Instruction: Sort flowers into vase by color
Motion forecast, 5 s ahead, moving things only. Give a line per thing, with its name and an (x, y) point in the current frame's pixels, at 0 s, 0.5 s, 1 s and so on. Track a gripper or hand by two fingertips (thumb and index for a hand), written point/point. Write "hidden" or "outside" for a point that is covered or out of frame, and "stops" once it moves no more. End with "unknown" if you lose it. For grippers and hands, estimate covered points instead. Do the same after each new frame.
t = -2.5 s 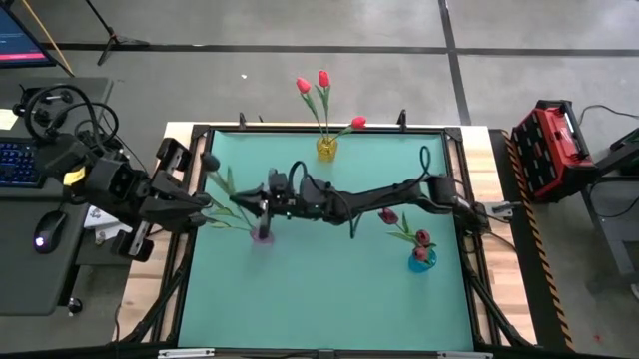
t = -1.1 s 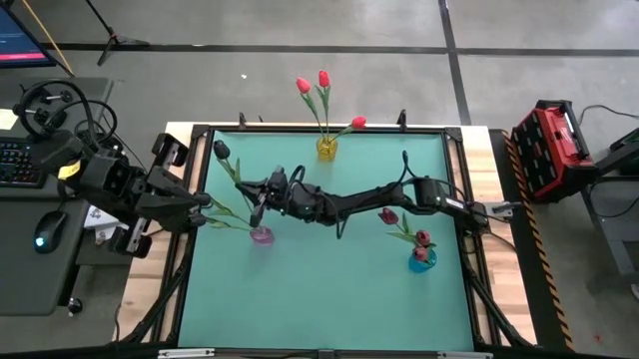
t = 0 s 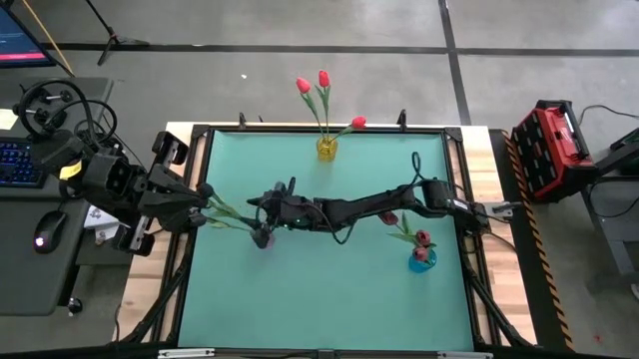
robot's left gripper: (200, 198)/(200, 198) (200, 197)/(200, 197) (245, 215)/(245, 215) (220, 172)/(220, 172) (188, 168)/(188, 168) (204, 177)/(204, 177) (196, 160)/(196, 160) (179, 127)/(179, 127) (189, 139)/(189, 139) (220, 161)/(220, 161) (233, 174)/(233, 174)
robot's right gripper: (239, 214)/(246, 201) (259, 204)/(268, 180) (318, 172)/(320, 169) (355, 182)/(355, 182) (354, 185)/(354, 185) (355, 191)/(355, 191) (347, 200)/(347, 200) (346, 202)/(346, 202) (344, 202)/(344, 202) (341, 203)/(341, 203) (338, 205)/(338, 205)

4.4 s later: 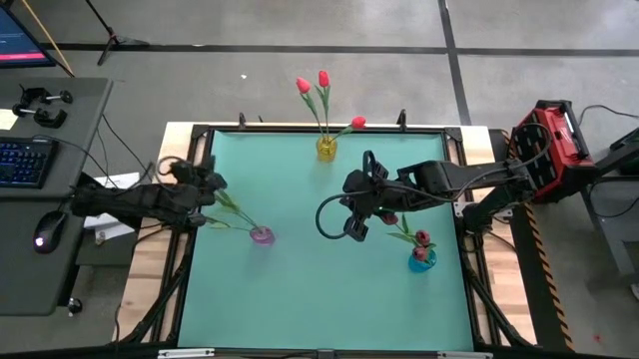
robot's left gripper: (212, 154)/(212, 154) (230, 170)/(230, 170) (242, 192)/(242, 192) (254, 208)/(254, 208) (255, 211)/(255, 211) stops
robot's right gripper: (342, 202)/(342, 202) (338, 205)/(338, 205) (336, 205)/(336, 205) (333, 204)/(333, 204) (333, 205)/(333, 205) (333, 205)/(333, 205) (333, 204)/(333, 204) (333, 205)/(333, 205) (378, 210)/(378, 210) (423, 192)/(423, 192) (436, 178)/(436, 178)

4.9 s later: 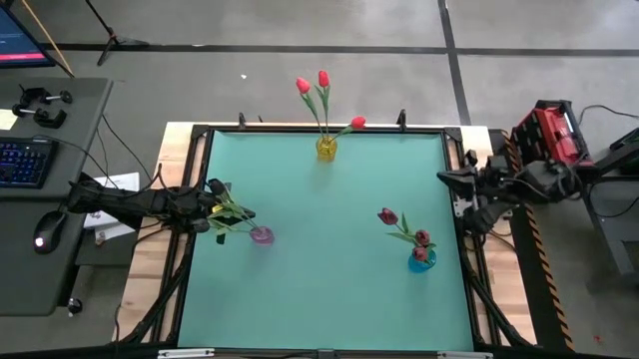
human hand: outside outside outside outside outside outside outside outside outside (22, 287)/(36, 290) (39, 220)/(53, 220)
robot's right gripper: (435, 176)/(435, 176) (421, 186)/(421, 186) (408, 189)/(408, 189) (402, 200)/(402, 200) (398, 205)/(398, 205) stops

